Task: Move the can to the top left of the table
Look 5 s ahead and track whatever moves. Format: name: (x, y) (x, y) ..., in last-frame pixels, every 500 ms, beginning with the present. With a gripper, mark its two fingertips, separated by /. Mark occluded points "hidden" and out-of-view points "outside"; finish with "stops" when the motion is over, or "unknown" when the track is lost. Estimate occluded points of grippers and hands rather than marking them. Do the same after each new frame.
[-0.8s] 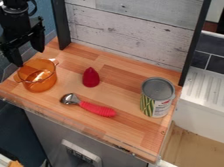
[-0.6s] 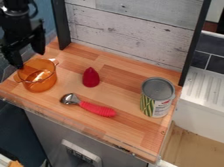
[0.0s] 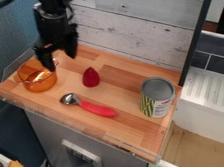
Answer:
green bean can: (157, 97) (157, 97) (157, 97) (157, 97) (157, 97) (155, 96) (144, 88) (131, 77) (116, 66) (98, 61) (81, 57)
black robot gripper: (52, 71)/(73, 58) (102, 85)/(122, 70) (142, 96)/(165, 82) (170, 111)/(197, 101) (169, 116)/(195, 107) (160, 115)/(185, 107) (147, 106)/(169, 97) (134, 93)/(153, 82) (122, 79)/(138, 67) (105, 73)/(119, 60) (89, 68)/(102, 55)

